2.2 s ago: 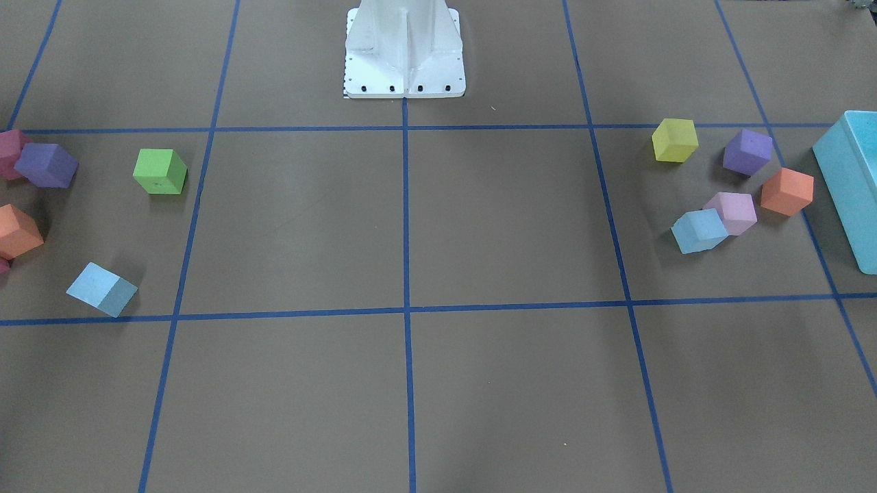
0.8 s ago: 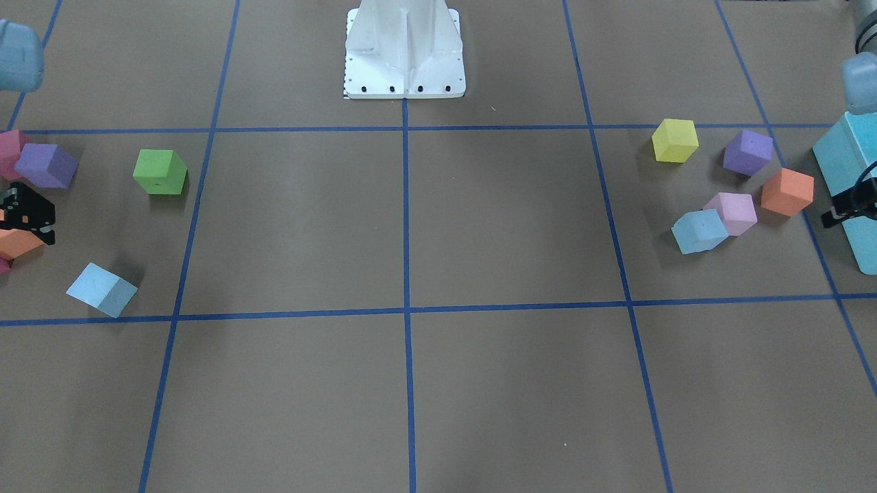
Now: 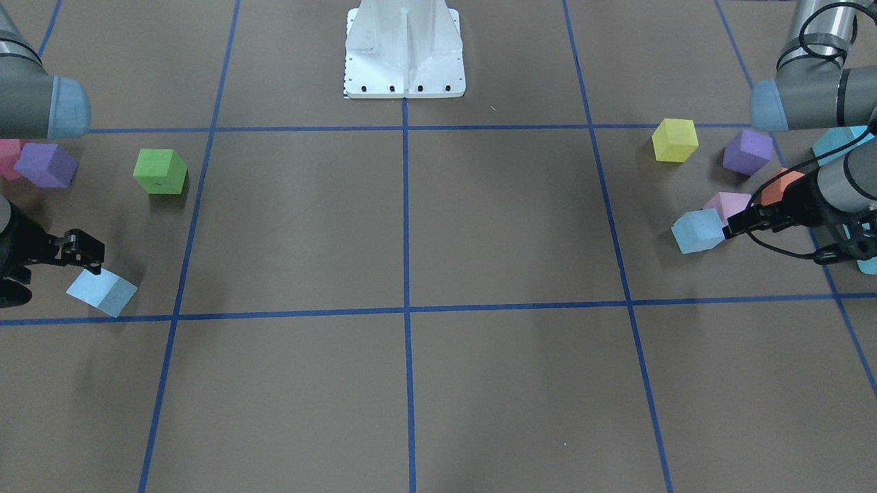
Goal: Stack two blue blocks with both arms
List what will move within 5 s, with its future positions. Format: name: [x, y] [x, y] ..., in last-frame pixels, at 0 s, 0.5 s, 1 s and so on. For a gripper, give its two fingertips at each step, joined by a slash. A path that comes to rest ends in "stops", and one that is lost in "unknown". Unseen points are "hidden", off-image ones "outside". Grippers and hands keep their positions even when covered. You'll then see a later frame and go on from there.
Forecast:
light blue block: [101, 290] [101, 290] [101, 290] [101, 290] [101, 290] [101, 290] [101, 290] [102, 291] [105, 292] [108, 293] [148, 282]
robot's left gripper: [771, 229]/[727, 235] [745, 227]/[705, 237] [728, 227]/[688, 236] [722, 229]/[681, 237] [722, 229]/[681, 236] [723, 228]/[682, 234] [729, 228]/[687, 232] [730, 229]/[687, 232] [731, 229]/[689, 232] [734, 229]/[692, 233] [744, 230]/[701, 233]
robot's right gripper: [88, 274]/[20, 283] [88, 281]/[22, 288] [87, 282]/[20, 289] [88, 285]/[22, 290] [111, 299]/[50, 301] [117, 305]/[58, 307] [115, 303]/[56, 305] [106, 292]/[47, 293] [110, 295]/[58, 292] [120, 302]/[81, 302] [144, 300]/[106, 300]

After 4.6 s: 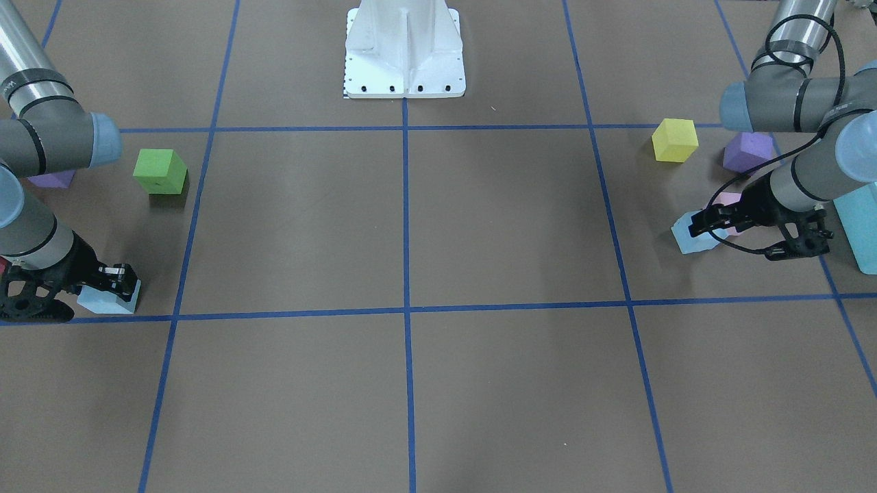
light blue block: [108, 293] [156, 280] [218, 262] [288, 245] [340, 235] [373, 234] [391, 237] [401, 242] [410, 247] stops
light blue block: [697, 231] [697, 231] [697, 231] [697, 231] [695, 232] [688, 233] [659, 231] [618, 227] [576, 224] [500, 220] [455, 223]
robot's left gripper: [735, 230]/[693, 233] [744, 230]/[701, 233] [739, 232]/[696, 237] [732, 234]/[690, 239] [720, 232]/[681, 238] [708, 232]/[678, 237] [691, 228]/[663, 232] [654, 224]/[624, 230] [598, 217]/[567, 223] [519, 212]/[486, 214] [449, 225]/[417, 225]
robot's right gripper: [121, 302]/[84, 302] [153, 297]/[114, 298] [234, 265]/[195, 267] [306, 245]/[271, 247] [354, 238]/[320, 239] [384, 238]/[351, 238] [404, 247]/[373, 248] [419, 250]/[388, 251] [431, 251]/[382, 253] [384, 284]/[328, 288] [336, 307]/[277, 313]

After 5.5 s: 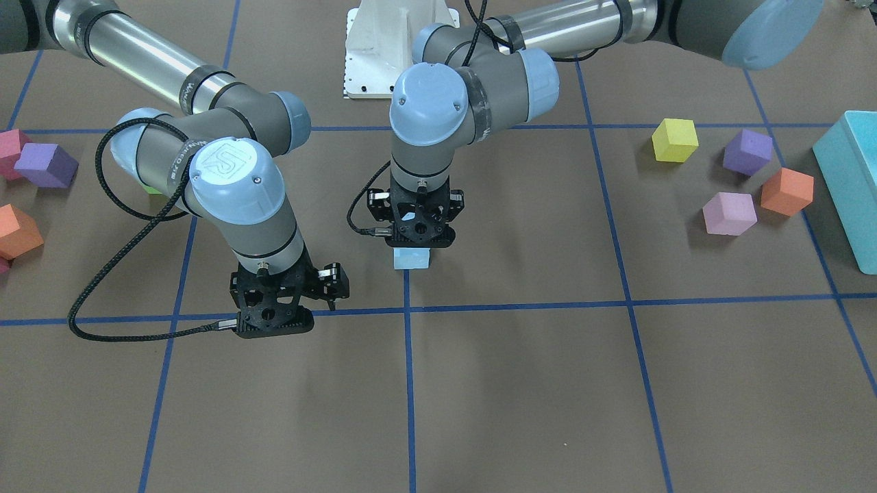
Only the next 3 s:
robot's left gripper: [428, 228]/[396, 227] [428, 231]/[395, 230] [435, 231]/[391, 229] [466, 218]/[410, 215] [668, 223]/[610, 214] [875, 223]/[816, 210] outside/[862, 181]
robot's right gripper: [327, 310]/[268, 317] [326, 309]/[267, 316] [322, 309]/[264, 315] [310, 309]/[251, 318] [132, 309]/[66, 311] outside outside

